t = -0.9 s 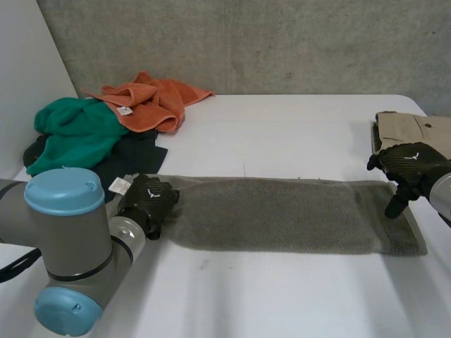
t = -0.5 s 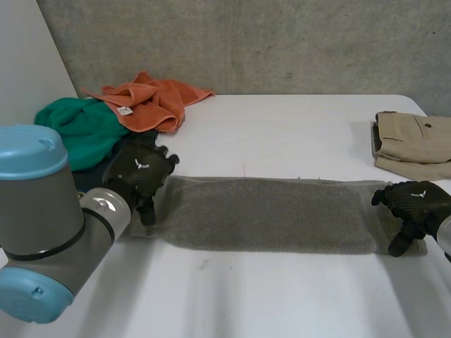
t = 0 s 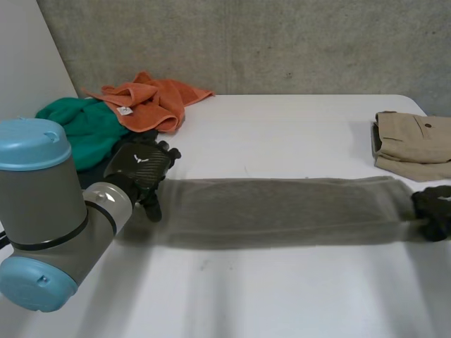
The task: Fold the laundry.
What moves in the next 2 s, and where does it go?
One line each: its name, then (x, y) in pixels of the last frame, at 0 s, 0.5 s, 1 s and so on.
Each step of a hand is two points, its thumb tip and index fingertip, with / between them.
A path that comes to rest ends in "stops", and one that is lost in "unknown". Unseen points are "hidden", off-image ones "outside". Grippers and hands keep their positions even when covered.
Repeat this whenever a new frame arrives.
gray towel: (274, 212) (302, 223) (271, 230) (273, 231) (242, 245)
left black-gloved robot hand: (156, 218)/(177, 154) (142, 206)/(163, 139) (166, 218)/(189, 150) (183, 228)/(206, 159) (150, 215)/(170, 142)
right black-gloved robot hand: (425, 231)/(416, 204) (398, 176)/(381, 146) (336, 228)/(316, 171) (352, 231)/(342, 198) (254, 277)/(211, 219)

